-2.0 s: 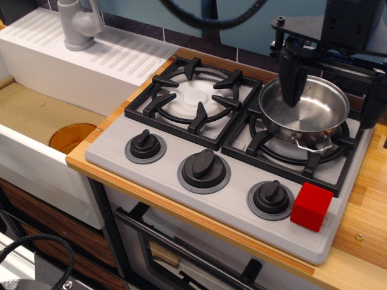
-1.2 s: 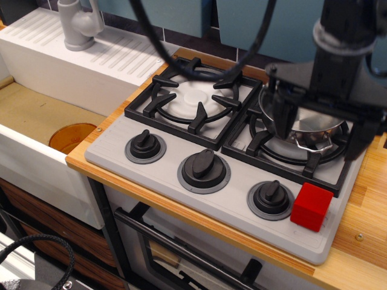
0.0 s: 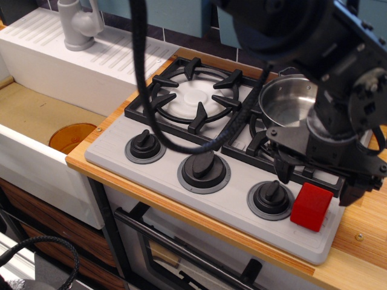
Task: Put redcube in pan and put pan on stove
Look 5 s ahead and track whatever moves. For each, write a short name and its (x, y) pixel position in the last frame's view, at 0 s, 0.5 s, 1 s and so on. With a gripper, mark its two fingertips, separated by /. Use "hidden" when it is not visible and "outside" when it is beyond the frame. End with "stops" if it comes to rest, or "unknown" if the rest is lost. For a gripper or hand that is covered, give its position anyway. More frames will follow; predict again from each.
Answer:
red cube: (311, 207) (311, 207) (311, 210) (321, 180) (339, 127) (336, 89) (320, 61) (303, 84) (288, 102) stops
black robot gripper: (284, 183)/(343, 205) (287, 196)/(343, 218) (289, 207)/(334, 224) (300, 180)/(341, 196) (316, 128)/(359, 144) (315, 91)/(356, 106) (302, 64)/(337, 77) (295, 80)/(336, 94) (296, 89)/(347, 107) (302, 57)/(355, 79) (279, 30)/(328, 54)

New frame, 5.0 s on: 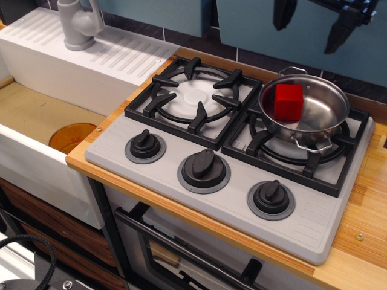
red cube: (288, 102) (288, 102) (288, 102) (289, 102) (290, 101) (292, 100) (287, 102) (287, 102) (287, 102) (290, 110) (295, 116)
silver two-handled pan: (304, 110) (304, 110) (304, 110) (304, 110) (305, 110) (304, 109) (296, 112) (296, 112) (296, 112) (296, 120) (298, 126)
black robot gripper: (279, 30)/(328, 54) (259, 49)/(304, 72) (231, 84)/(272, 103) (238, 93)/(280, 112) (251, 91)/(292, 109) (249, 90)/(290, 108) (222, 92)/(262, 111) (229, 98)/(269, 117) (234, 107)/(270, 122) (243, 116)/(259, 122) (249, 115)/(259, 120)

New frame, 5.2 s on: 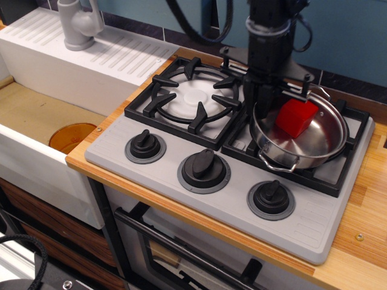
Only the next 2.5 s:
red cube: (297, 117) (319, 109) (303, 72) (272, 69) (244, 66) (227, 66)
silver two-handled pan: (299, 128) (305, 105) (285, 65) (255, 61) (228, 58) (211, 58)
black robot gripper: (250, 114)/(261, 118) (258, 84)/(269, 88) (240, 43)/(249, 47) (213, 41)/(222, 45) (190, 40)/(198, 44) (175, 41)/(183, 45)

